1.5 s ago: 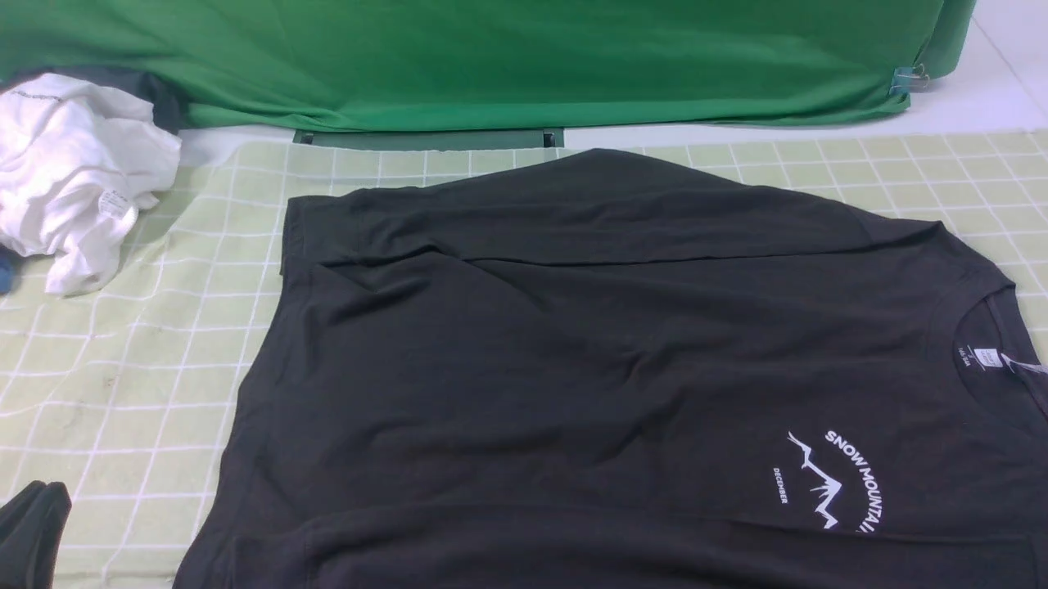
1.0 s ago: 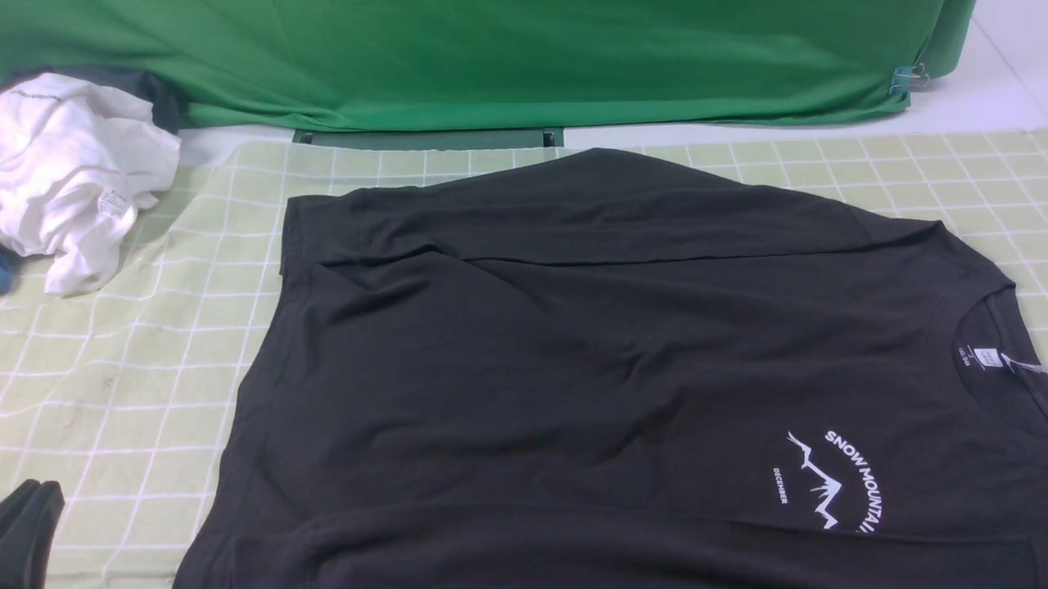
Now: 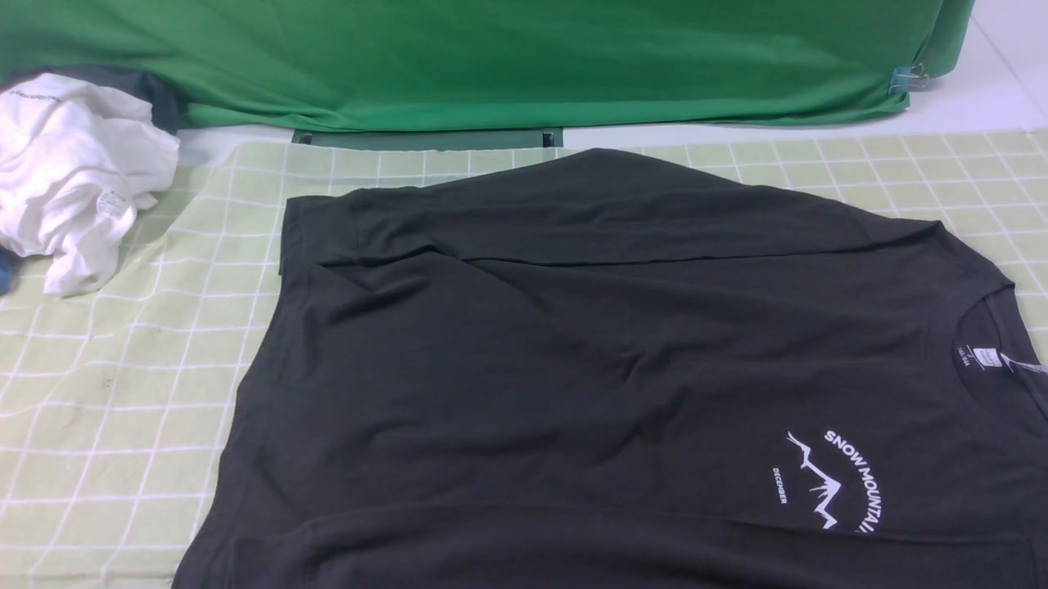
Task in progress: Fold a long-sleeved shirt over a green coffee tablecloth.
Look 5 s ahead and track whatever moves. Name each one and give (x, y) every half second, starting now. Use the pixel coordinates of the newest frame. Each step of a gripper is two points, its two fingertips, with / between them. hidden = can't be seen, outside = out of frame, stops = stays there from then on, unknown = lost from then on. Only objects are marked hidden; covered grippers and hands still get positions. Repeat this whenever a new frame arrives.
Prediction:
robot's left gripper: outside (145, 464)/(147, 464) (225, 562)/(226, 563) (228, 544)/(293, 553) (264, 562)/(267, 562) (267, 425)/(269, 426) (223, 561)/(225, 561) (217, 579)/(243, 584) (224, 576)/(270, 585) outside outside

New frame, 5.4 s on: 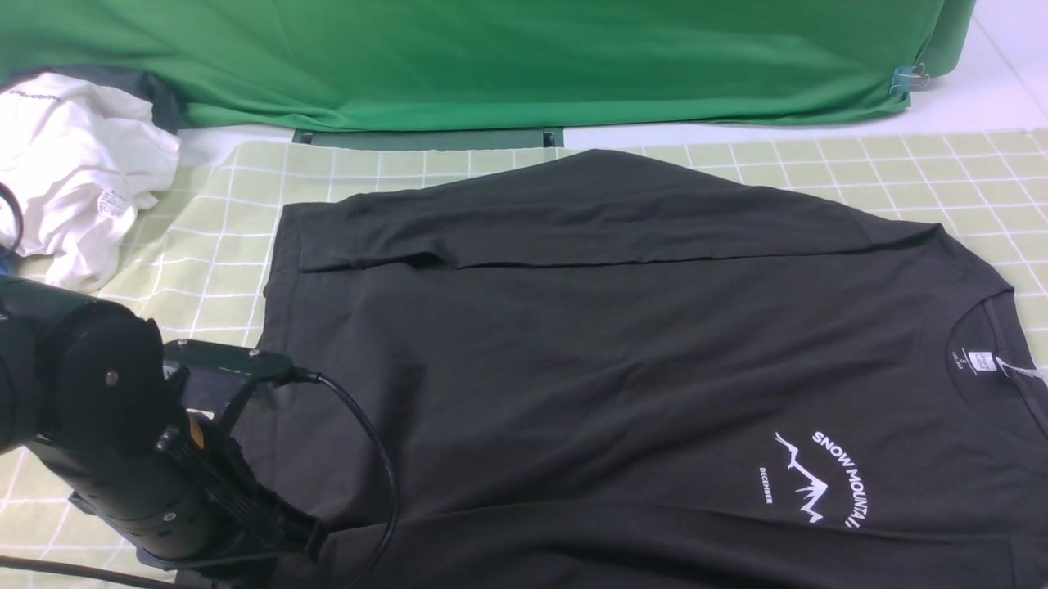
robot's left gripper: (241, 566)/(266, 572) (240, 580)/(253, 584) (246, 486)/(248, 487) (235, 232)/(237, 233) (317, 171)/(319, 171) (319, 199)/(326, 202) (269, 245)/(298, 259) (285, 410)/(286, 411) (255, 570)/(255, 570) outside outside
robot's right gripper: outside outside outside outside outside (971, 502)/(1000, 494) outside outside outside/(730, 560) outside outside

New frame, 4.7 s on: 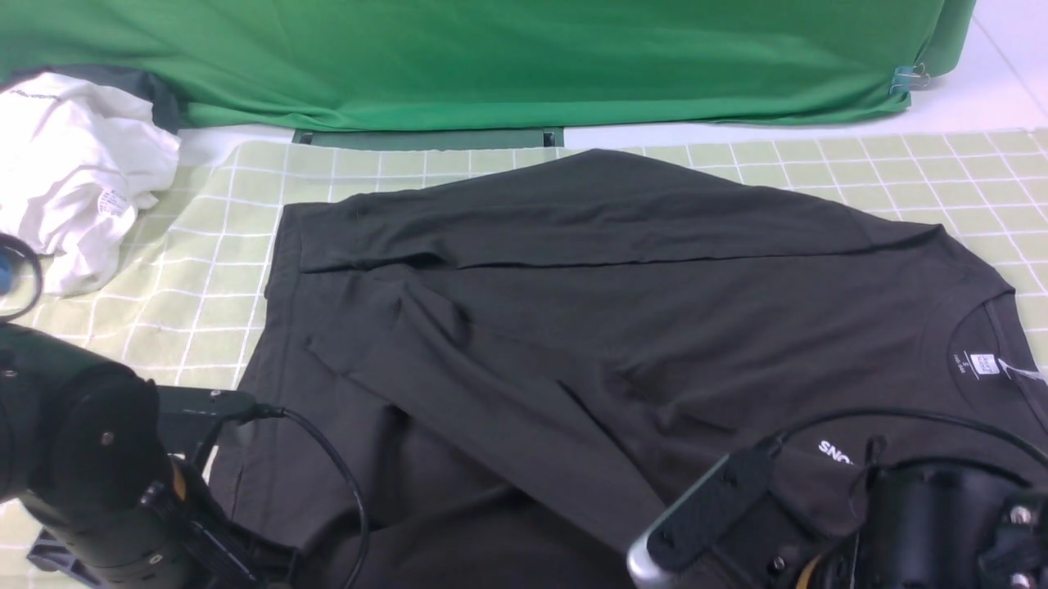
robot's left gripper: outside outside outside outside outside outside (175, 300)/(180, 300) (247, 289)/(258, 288) (270, 282)/(322, 281) (295, 263)/(297, 263) (269, 228)/(272, 228)
robot's right gripper: outside outside outside outside outside outside outside/(748, 566) (909, 344)/(909, 344) (941, 346)/(941, 346) (941, 346)/(941, 346) (1007, 290)/(1007, 290)

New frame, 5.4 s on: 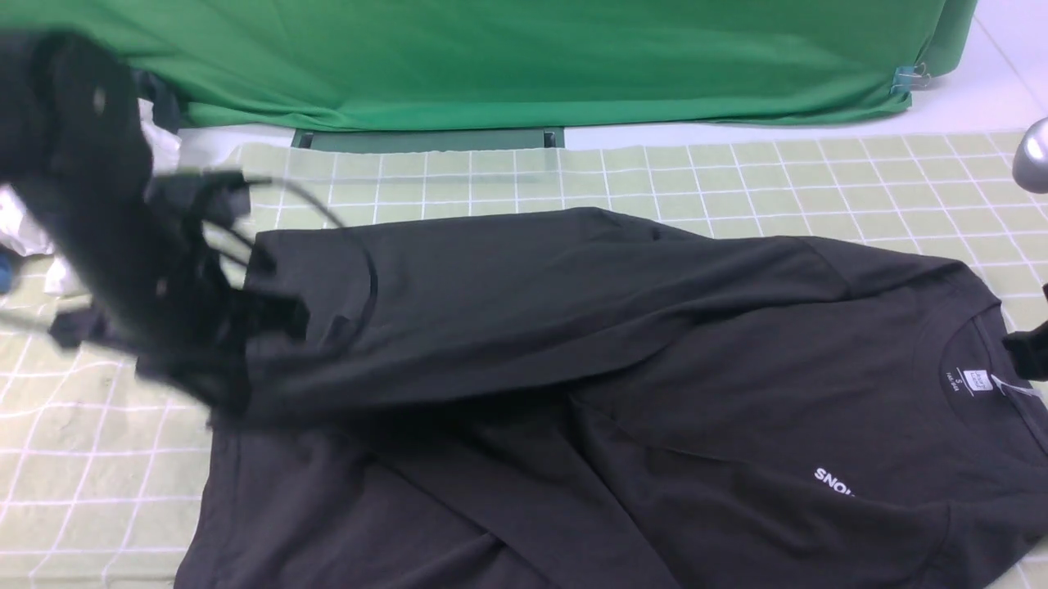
black long-sleeved shirt: (601, 417) (601, 418) (601, 419) (601, 419) (601, 419) (600, 421) (599, 423) (599, 423) (594, 406) (582, 347) (573, 314)
robot's left gripper: (234, 406)/(237, 406) (241, 528)/(246, 528) (198, 538)/(244, 541) outside outside outside outside outside (135, 478)/(139, 478) (198, 258)/(201, 258) (217, 244)/(220, 243)
robot's right gripper: outside (1029, 312)/(1029, 312) (1021, 318)/(1022, 318) (1016, 321)/(1018, 320) (967, 409)/(970, 407) outside outside outside (818, 516)/(825, 506) (728, 254)/(735, 247) (660, 222)/(666, 217)

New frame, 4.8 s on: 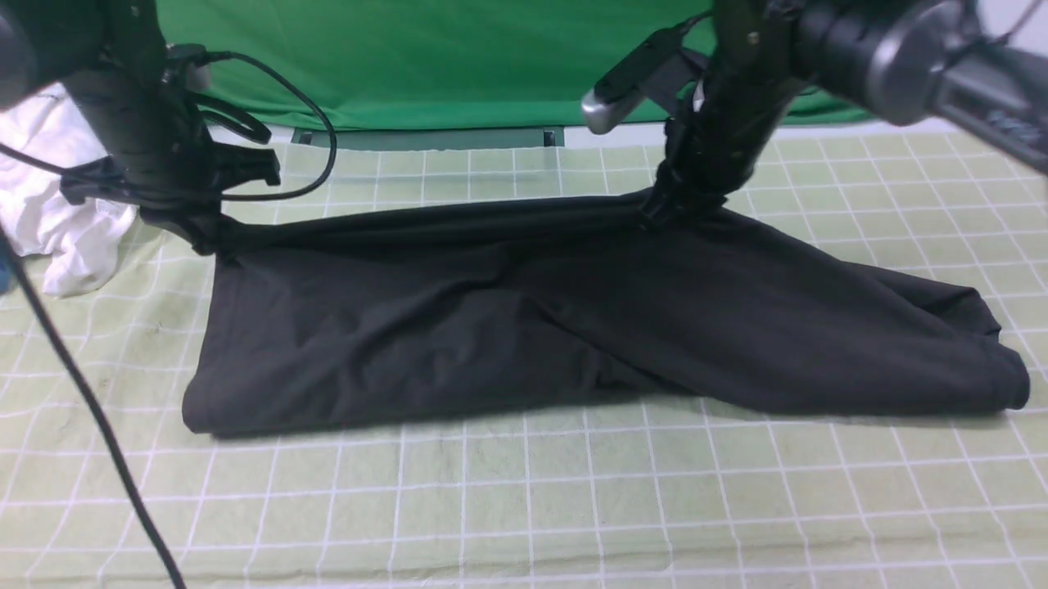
robot's left gripper: (209, 240)/(212, 240) (208, 230)/(220, 230) (161, 143)/(189, 145) (285, 259)/(286, 259) (297, 377)/(299, 377) (250, 416)/(251, 416) (250, 415)/(251, 415) (250, 413)/(251, 413) (249, 413)/(250, 413) (230, 383)/(232, 384) (271, 241)/(272, 241)
robot's right gripper: (676, 218)/(682, 213) (638, 216)/(655, 202) (666, 112)/(679, 104) (764, 139)/(765, 139) (962, 236)/(974, 233) (924, 299)/(975, 288) (877, 306)/(900, 304) (924, 266)/(927, 265) (935, 247)/(939, 246) (1001, 192)/(1025, 186) (1008, 146)/(1009, 146)

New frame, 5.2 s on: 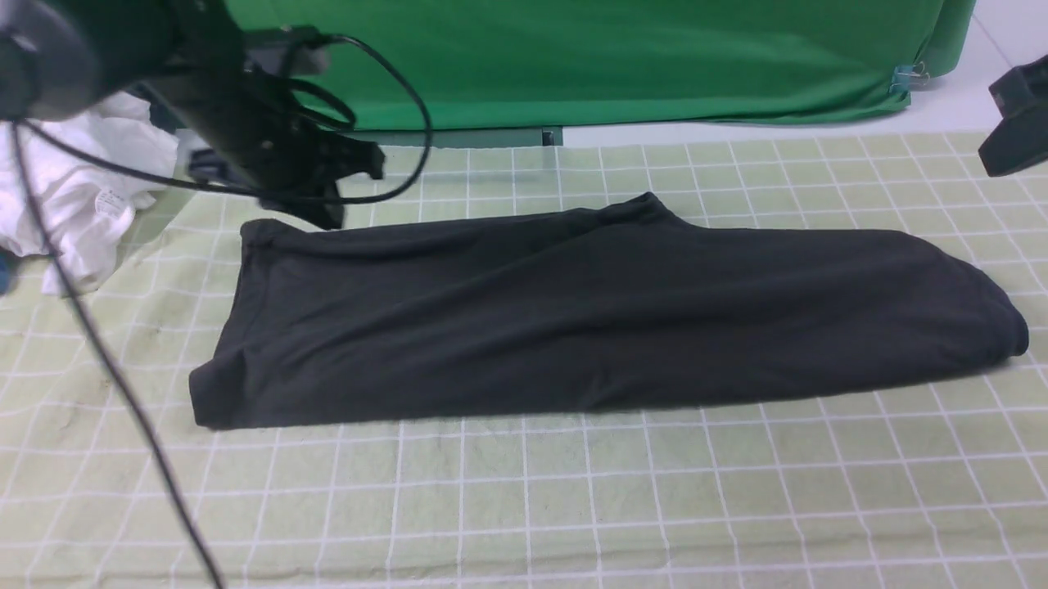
black long-sleeved shirt: (588, 316) (588, 316) (588, 316) (588, 316) (588, 316) (615, 315) (632, 309) (574, 310) (505, 319) (491, 321) (490, 321)
robot's left gripper: (343, 223)/(344, 223) (369, 253)/(370, 253) (313, 172)/(315, 172) (267, 322)/(269, 322) (233, 437)/(234, 437) (234, 424)/(236, 424) (233, 424)/(234, 424) (217, 427)/(219, 427) (79, 423)/(81, 423) (51, 421)/(53, 421) (96, 407)/(98, 407)
robot's right gripper: (987, 163)/(988, 163) (989, 175)/(990, 175) outside (988, 205)/outside (928, 331)/(998, 328) (959, 326)/(965, 326) (1040, 235)/(1046, 235) (702, 164)/(708, 164) (404, 243)/(410, 242) (298, 327)/(348, 322) (354, 214)/(392, 198)

